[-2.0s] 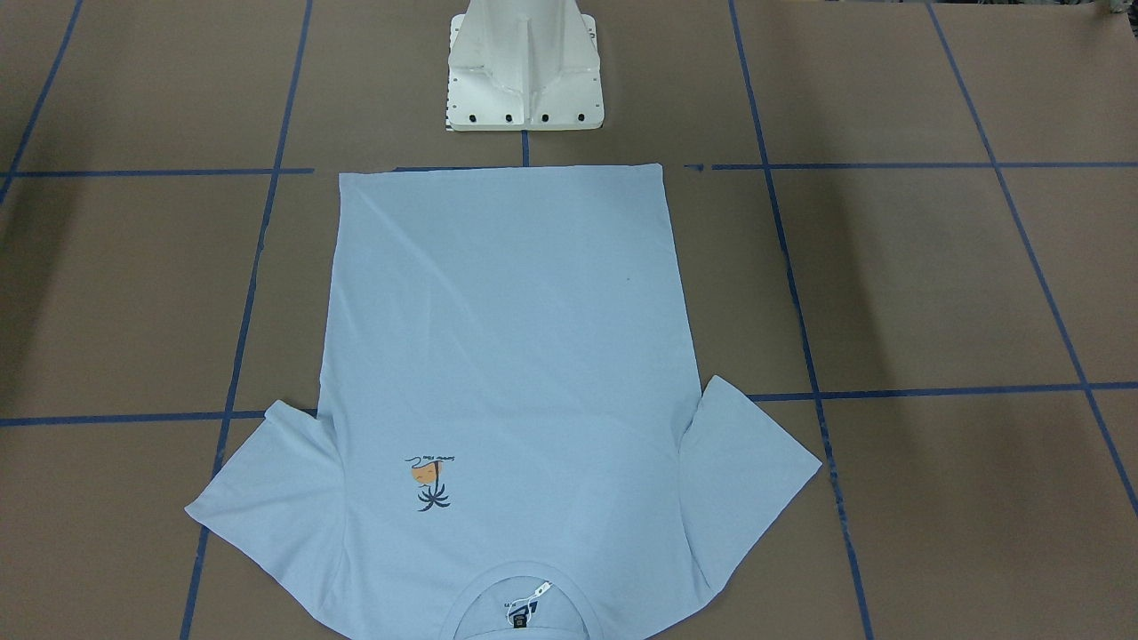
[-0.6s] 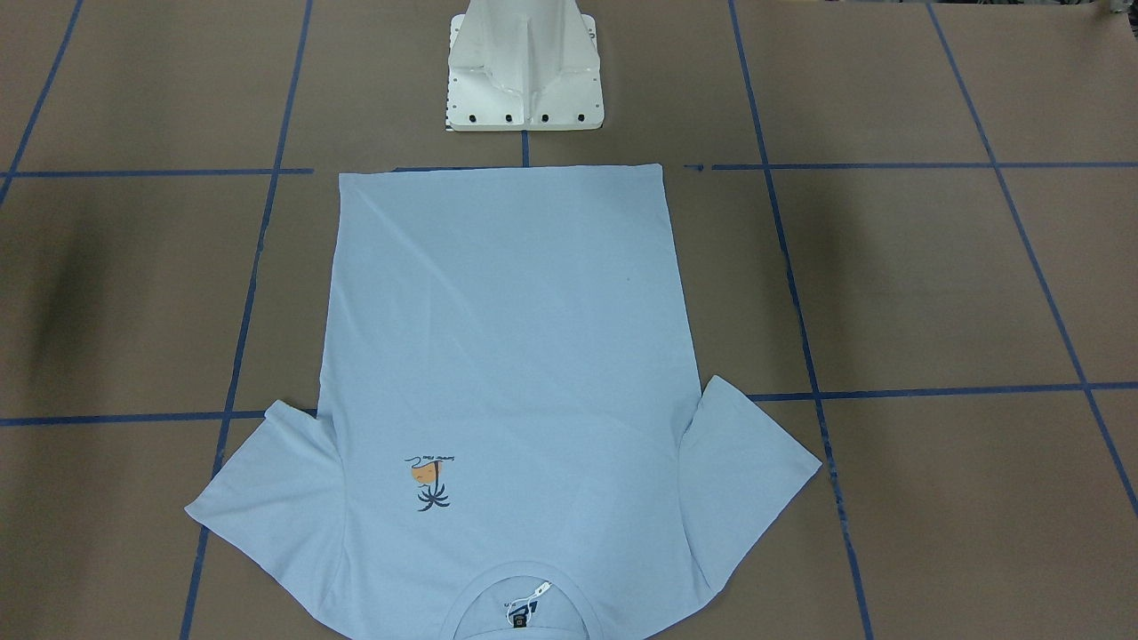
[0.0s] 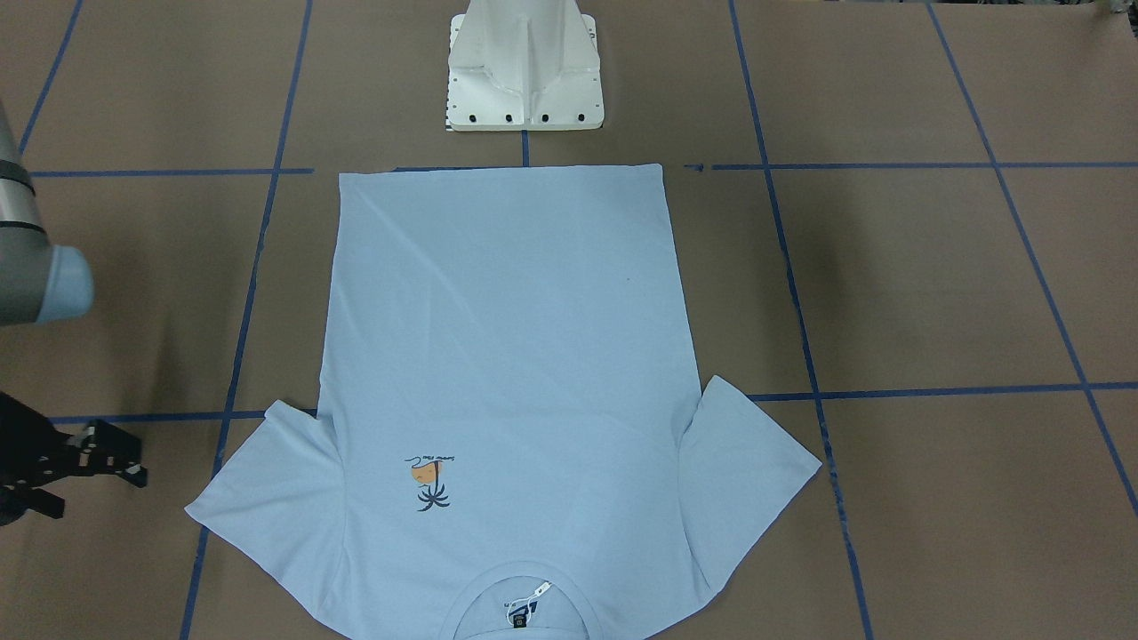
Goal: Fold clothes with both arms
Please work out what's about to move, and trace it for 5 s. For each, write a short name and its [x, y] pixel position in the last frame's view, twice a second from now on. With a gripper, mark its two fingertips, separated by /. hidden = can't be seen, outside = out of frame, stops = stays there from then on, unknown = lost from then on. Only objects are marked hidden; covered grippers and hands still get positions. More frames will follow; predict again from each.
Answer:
robot's left gripper: outside outside outside outside outside outside outside outside outside outside outside/[1074, 384]
robot's right gripper: [140, 480]/[63, 508] [233, 496]/[160, 518] [229, 506]/[162, 523] [228, 503]/[170, 518] [225, 503]/[191, 512] [223, 508]/[222, 508] [248, 506]/[247, 507] [354, 487]/[353, 488] [414, 508]/[413, 508] [431, 509]/[416, 513] [458, 481]/[390, 495]

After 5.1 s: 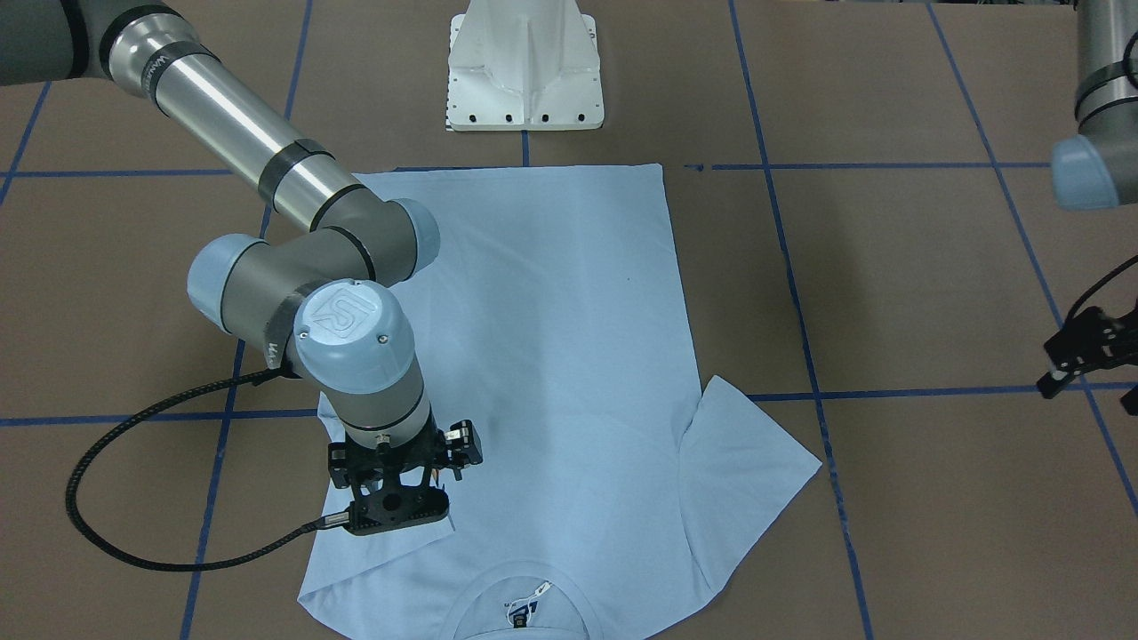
robot's left gripper: [1127, 410]/[1048, 393] [951, 435]/[881, 430] [856, 446]/[793, 449] [840, 459]/[780, 464] [834, 464]/[778, 466] [828, 465]/[781, 467] [804, 469]/[794, 469] [757, 453]/[755, 453] [657, 476]/[656, 477] [599, 484]/[586, 486] [613, 472]/[547, 480]
robot's right gripper: [454, 475]/[381, 489] [385, 442]/[303, 448] [355, 444]/[271, 446] [354, 445]/[270, 447] [354, 446]/[270, 447] [354, 445]/[271, 447] [353, 447]/[269, 448] [345, 452]/[263, 455] [344, 450]/[262, 454] [326, 453]/[245, 457] [328, 450]/[249, 455]

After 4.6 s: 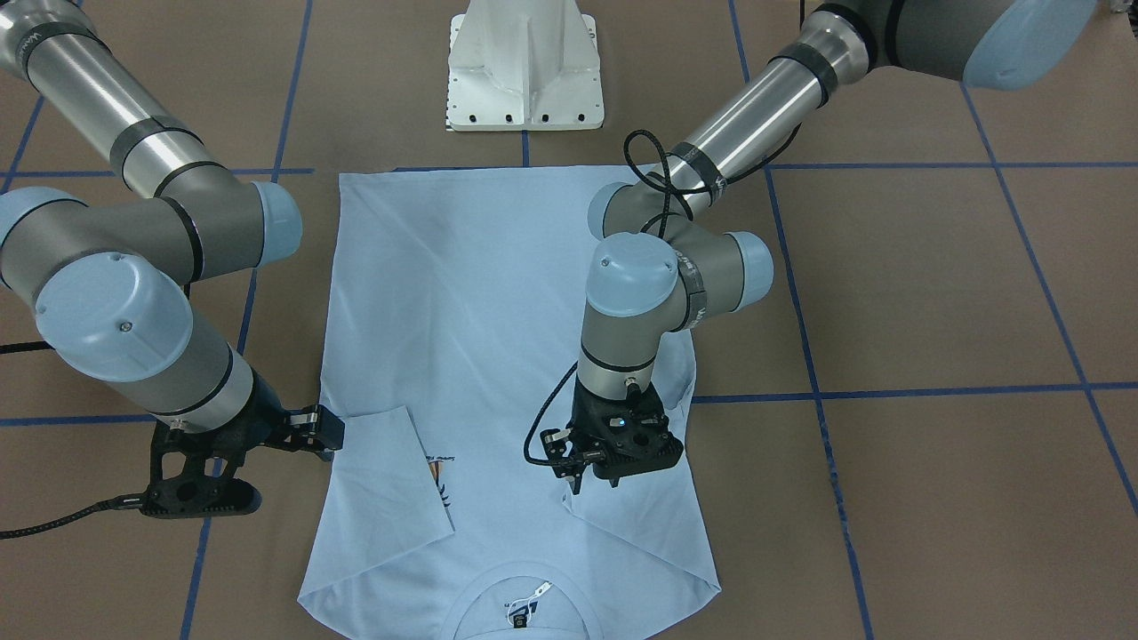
robot's left gripper: [607, 483]/[575, 489] [615, 458]/[547, 464] [679, 367]/[614, 366] [736, 286]/[672, 281] [739, 269]/[674, 262] [737, 267]/[672, 260] [737, 267]/[672, 260] [736, 267]/[672, 260] [736, 266]/[672, 259] [738, 265]/[674, 258] [718, 227]/[661, 226]
robot's right gripper: [326, 453]/[246, 457] [332, 440]/[254, 446] [358, 327]/[291, 330] [381, 208]/[323, 206] [384, 179]/[330, 175] [376, 180]/[326, 175] [368, 181]/[336, 178] [364, 180]/[335, 177] [359, 180]/[336, 178] [352, 176]/[351, 176] [360, 169]/[359, 169]

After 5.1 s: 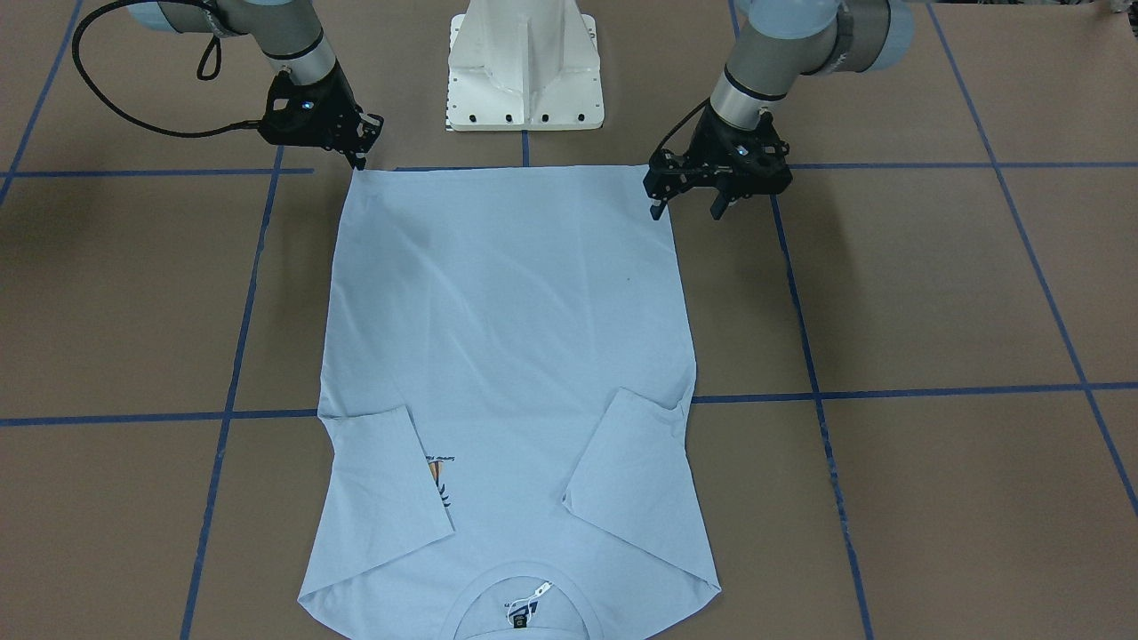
light blue T-shirt: [509, 416] [509, 416] [509, 416] [509, 416] [509, 416] [509, 416] [512, 400] [518, 366] [517, 327] [511, 303] [513, 327]
robot's left gripper: [709, 217]/[654, 217] [677, 170]/[629, 181] [677, 164]/[630, 177] [676, 165]/[633, 177] [670, 168]/[637, 177] [662, 172]/[645, 177] [652, 171]/[652, 172] [657, 141]/[656, 141] [655, 85]/[654, 85] [641, 58]/[640, 58] [653, 94]/[652, 94]
robot's right gripper: [361, 167]/[360, 167] [362, 166]/[361, 166] [360, 169]/[359, 169] [357, 170]/[356, 170] [356, 170]/[355, 170] [352, 171]/[351, 171] [349, 172]/[348, 172] [338, 148]/[337, 148] [324, 97]/[323, 97] [328, 65]/[327, 65] [343, 136]/[342, 136]

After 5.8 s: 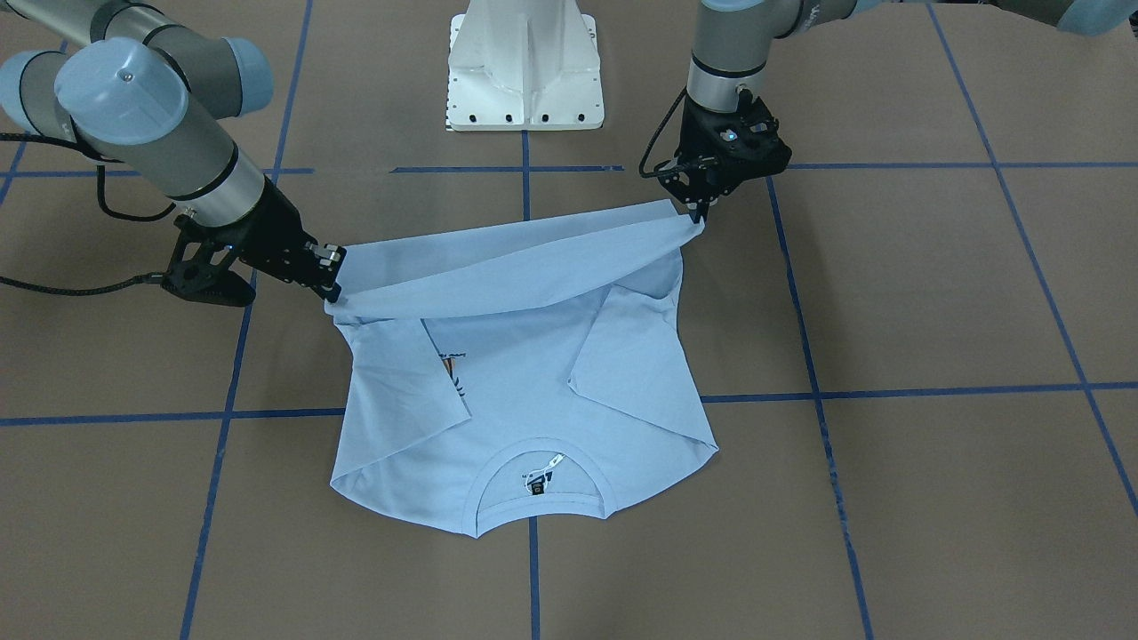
light blue T-shirt: [517, 366] [517, 380] [517, 385] [516, 388] [516, 392] [517, 394] [517, 395] [517, 395] [517, 395] [517, 395] [510, 386]
robot's left gripper: [698, 222]/[697, 222] [716, 297]/[715, 297] [733, 371]/[732, 371] [730, 402]/[729, 402] [727, 418]/[726, 418] [731, 433]/[730, 434] [726, 435]/[723, 436] [743, 425]/[695, 439] [740, 412]/[677, 430] [733, 397]/[670, 415] [732, 396]/[669, 414]
robot's right gripper: [335, 295]/[334, 295] [329, 372]/[328, 372] [336, 453]/[335, 453] [324, 477]/[323, 477] [328, 491]/[327, 491] [327, 497]/[326, 497] [337, 495]/[336, 495] [353, 494]/[325, 488] [367, 421]/[305, 417] [361, 331]/[303, 332] [362, 318]/[309, 319]

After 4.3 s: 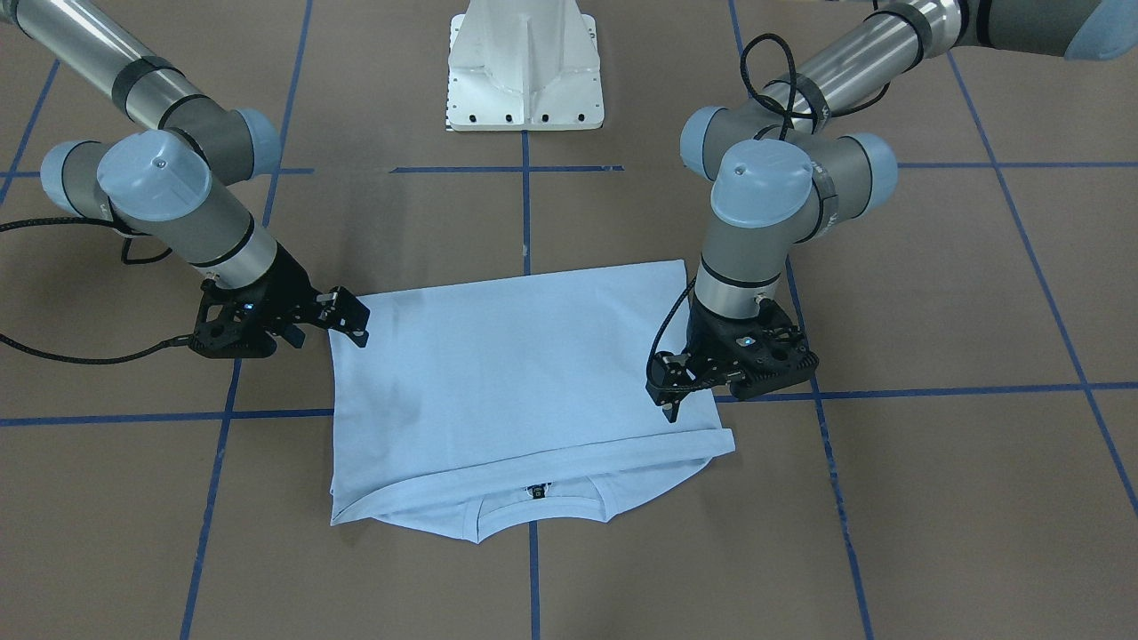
light blue T-shirt: [517, 395] [515, 392] [497, 371] [480, 350] [463, 328] [449, 301] [436, 274] [427, 256] stops
robot's left gripper: [734, 399]/[671, 418] [732, 396]/[669, 414] [731, 395]/[668, 413] [729, 395]/[665, 412] [731, 393]/[667, 411] [734, 387]/[670, 404] [702, 351]/[641, 364] [651, 266]/[603, 286] [636, 238]/[599, 259] [635, 231]/[601, 250] [632, 232]/[602, 249]
robot's right gripper: [364, 345]/[305, 346] [361, 320]/[306, 321] [358, 319]/[322, 319] [338, 297]/[337, 298] [333, 175]/[333, 175] [362, 84]/[360, 85] [403, 88]/[365, 101] [411, 145]/[358, 162] [417, 165]/[363, 182] stops

